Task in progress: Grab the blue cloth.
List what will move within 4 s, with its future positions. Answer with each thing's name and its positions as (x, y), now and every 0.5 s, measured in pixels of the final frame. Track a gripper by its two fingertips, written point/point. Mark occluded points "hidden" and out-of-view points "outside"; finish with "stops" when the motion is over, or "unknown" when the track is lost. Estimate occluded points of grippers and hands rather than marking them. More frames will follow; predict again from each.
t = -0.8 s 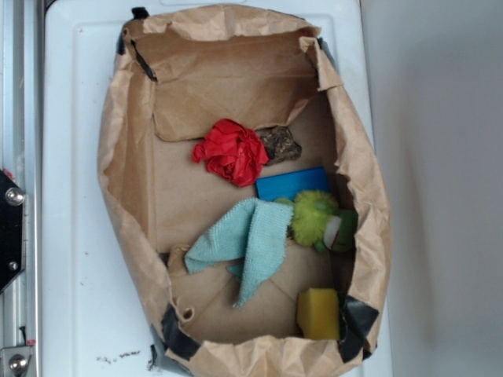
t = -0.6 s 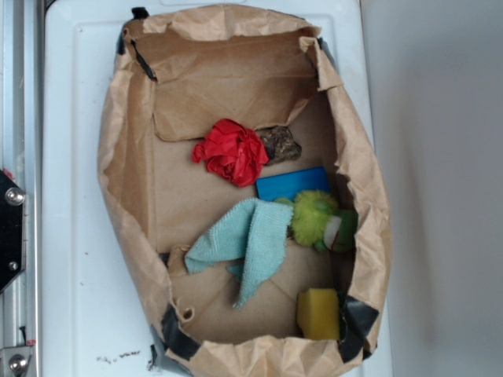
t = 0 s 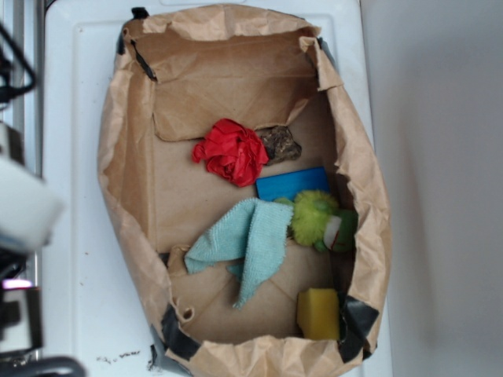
robot's right gripper: (49, 196)/(44, 317) (177, 193)/(184, 291) (237, 171)/(249, 257) (247, 150)/(263, 233) (238, 197)/(241, 275) (239, 247)/(231, 319) (240, 264)/(235, 307) (244, 272)/(241, 294) (261, 269)/(258, 293)

